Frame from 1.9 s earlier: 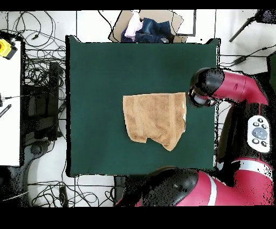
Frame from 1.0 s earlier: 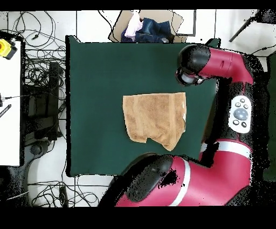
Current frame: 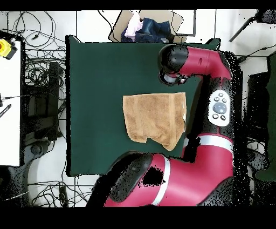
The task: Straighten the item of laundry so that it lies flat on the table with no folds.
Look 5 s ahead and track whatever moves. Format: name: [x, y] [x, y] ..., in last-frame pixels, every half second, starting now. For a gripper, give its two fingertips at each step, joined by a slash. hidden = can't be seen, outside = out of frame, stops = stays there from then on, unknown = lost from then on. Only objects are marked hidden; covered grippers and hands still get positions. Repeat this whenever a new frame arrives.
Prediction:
gripper: [170, 80]/[178, 82] [154, 76]/[162, 78] [144, 81]/[151, 82] [133, 83]/[140, 85] [126, 85]/[133, 86] [119, 91]/[127, 92] [119, 93]/[126, 94] [124, 94]/[131, 95] [130, 97]/[137, 99] [133, 97]/[140, 99] [135, 94]/[142, 96]

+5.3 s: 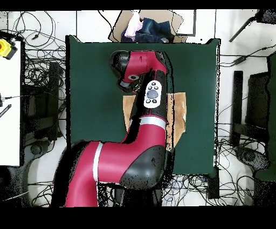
gripper: [135, 94]/[142, 96] [136, 93]/[143, 94] [135, 95]/[142, 97] [134, 98]/[142, 100] [132, 95]/[140, 97] [131, 86]/[138, 89] [130, 92]/[137, 95] [129, 100]/[136, 104] [129, 106]/[136, 109] stops

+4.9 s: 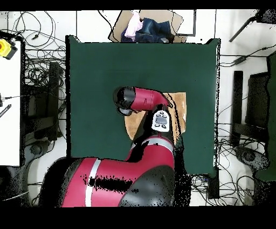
gripper: [130, 106]/[136, 109] [130, 106]/[137, 109] [130, 106]/[137, 109] [130, 106]/[137, 109] [130, 106]/[137, 109] [130, 106]/[137, 109] [130, 106]/[137, 109] [130, 105]/[137, 108] [132, 105]/[132, 105] stops

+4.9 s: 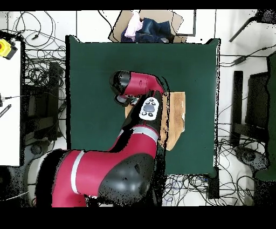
tan towel: [154, 115] [154, 114] [154, 112] [154, 110] [152, 107] [151, 105] [151, 105] [151, 102] [148, 97] [147, 93] [147, 93]
gripper: [133, 105]/[133, 105] [133, 103]/[133, 103] [134, 99]/[134, 99] [133, 95]/[133, 95] [133, 90]/[133, 90] [132, 87]/[132, 87] [132, 87]/[132, 87] [132, 82]/[132, 82] [131, 74]/[131, 74] [128, 69]/[131, 71] [128, 67]/[134, 71]

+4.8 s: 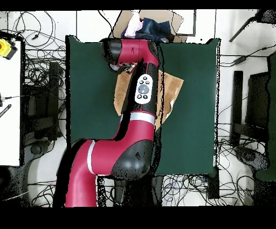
gripper: [127, 68]/[133, 71] [130, 66]/[135, 71] [151, 68]/[156, 73] [207, 86]/[213, 92] [241, 111]/[249, 115] [230, 106]/[238, 108] [217, 101]/[225, 104] [207, 101]/[215, 103] [198, 104]/[206, 105] [196, 104]/[203, 105] [188, 102]/[196, 102]

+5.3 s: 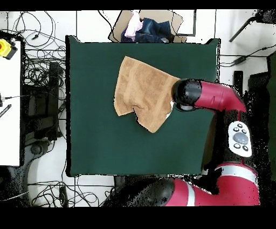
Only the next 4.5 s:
gripper: [181, 98]/[189, 99] [178, 94]/[186, 94] [177, 95]/[186, 95] [177, 102]/[185, 101] [177, 107]/[185, 107] [176, 106]/[184, 106] [178, 107]/[187, 107] [179, 103]/[188, 103] [183, 88]/[191, 89] [181, 86]/[190, 87]

